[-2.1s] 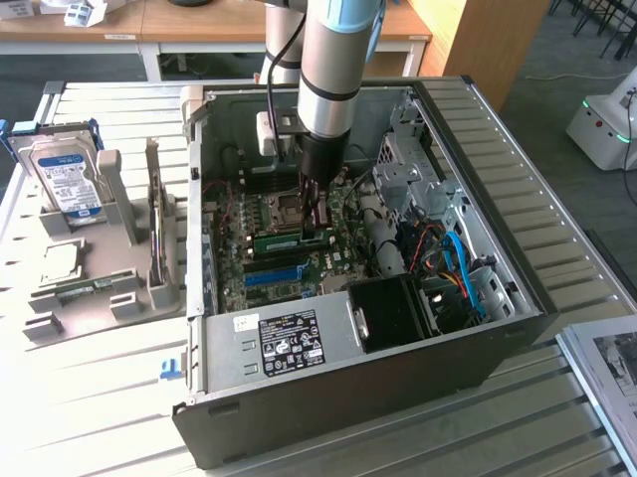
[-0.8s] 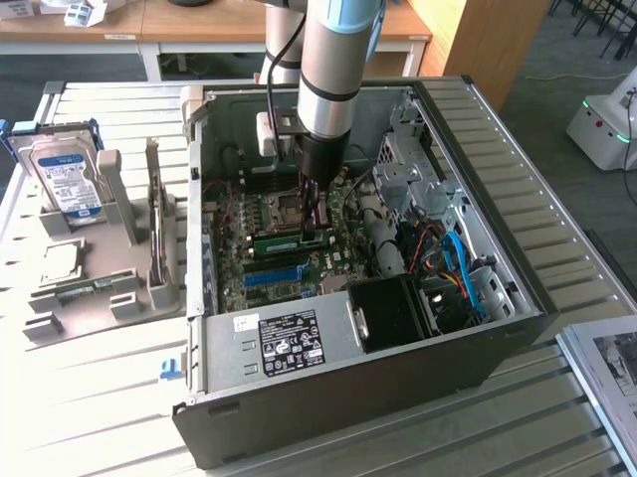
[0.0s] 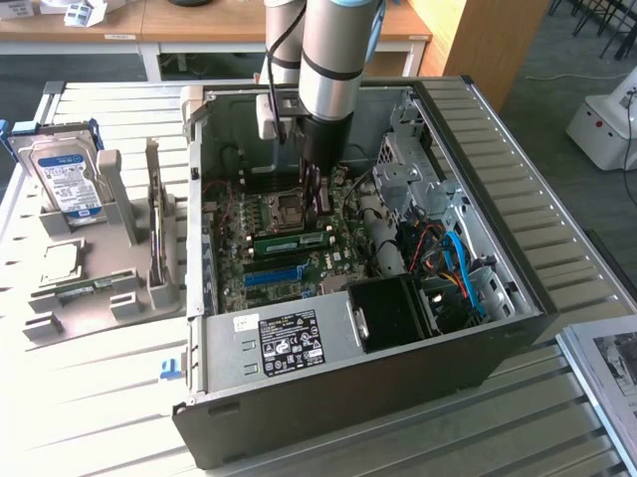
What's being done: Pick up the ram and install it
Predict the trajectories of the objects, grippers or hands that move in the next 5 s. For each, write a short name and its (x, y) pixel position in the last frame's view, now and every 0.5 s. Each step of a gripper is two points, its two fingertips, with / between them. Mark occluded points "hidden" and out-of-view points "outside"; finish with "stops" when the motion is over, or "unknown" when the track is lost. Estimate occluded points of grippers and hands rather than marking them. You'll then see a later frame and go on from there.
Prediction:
black robot gripper: (311, 228)/(310, 221) (311, 218)/(310, 211) (312, 211)/(311, 204) (313, 207)/(312, 200) (313, 203)/(312, 196) (313, 198)/(312, 191) (314, 195)/(313, 188) (314, 191)/(313, 184) stops

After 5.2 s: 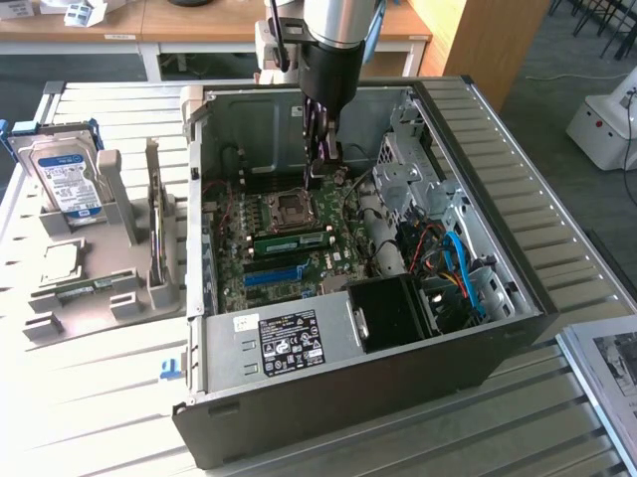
black robot gripper: (314, 189)/(313, 182) (314, 187)/(313, 183) (314, 186)/(313, 184) (314, 186)/(313, 184) (319, 186)/(318, 184) (326, 185)/(325, 183) (334, 185)/(333, 183) (340, 185)/(339, 183) (343, 185)/(342, 183) (343, 187)/(342, 185) (343, 190)/(342, 188)

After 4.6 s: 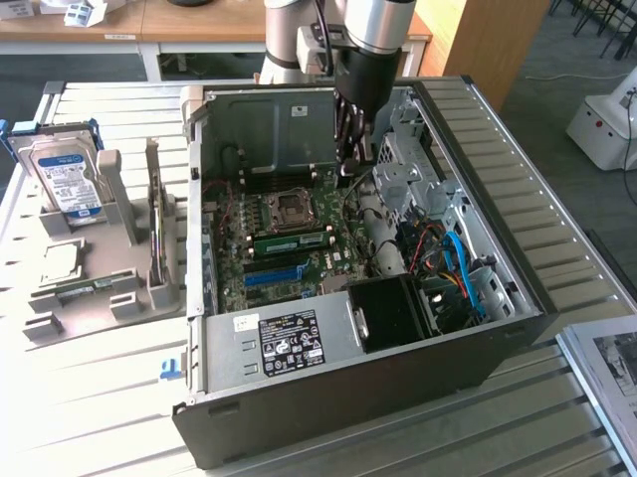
black robot gripper: (343, 187)/(342, 185) (343, 191)/(342, 189) (341, 196)/(340, 194) (341, 201)/(340, 199) (340, 206)/(339, 204) (339, 211)/(338, 209) (339, 214)/(338, 212) (338, 218)/(337, 216) (337, 223)/(336, 221) stops

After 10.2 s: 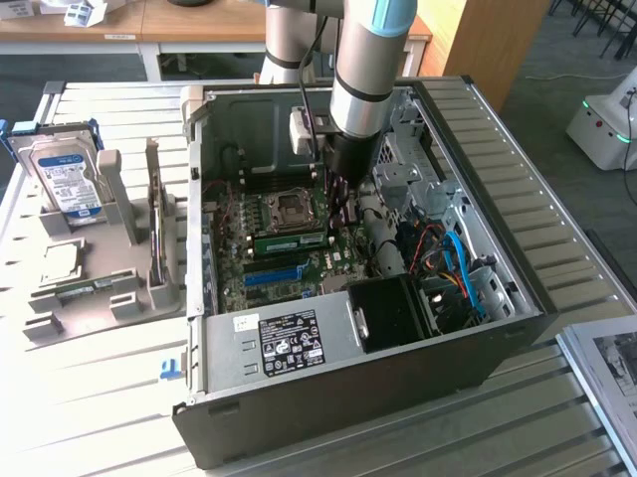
black robot gripper: (333, 236)/(332, 235) (333, 236)/(332, 235) (333, 236)/(332, 235) (333, 237)/(332, 235) (333, 237)/(332, 236) (333, 237)/(332, 235) (333, 236)/(332, 234) (334, 232)/(333, 230) (335, 229)/(334, 227) (335, 224)/(334, 222) (335, 219)/(334, 217)

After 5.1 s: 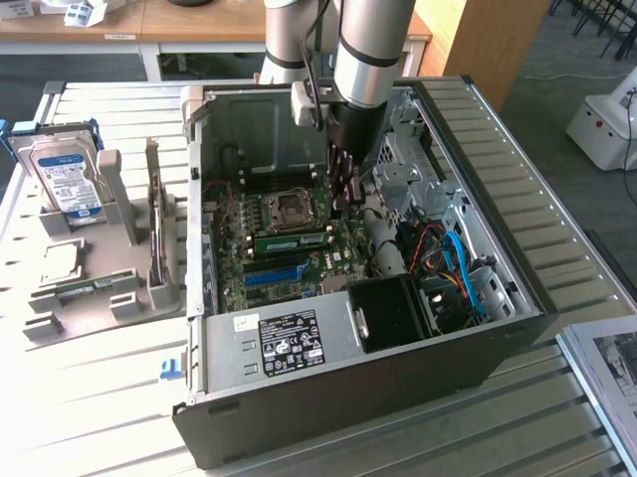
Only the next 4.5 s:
black robot gripper: (335, 218)/(334, 216) (335, 217)/(334, 215) (333, 217)/(332, 215) (326, 218)/(325, 216) (319, 218)/(318, 216) (312, 219)/(311, 217) (303, 221)/(302, 219) (293, 222)/(292, 220) (286, 223)/(285, 221) (284, 224)/(283, 222)

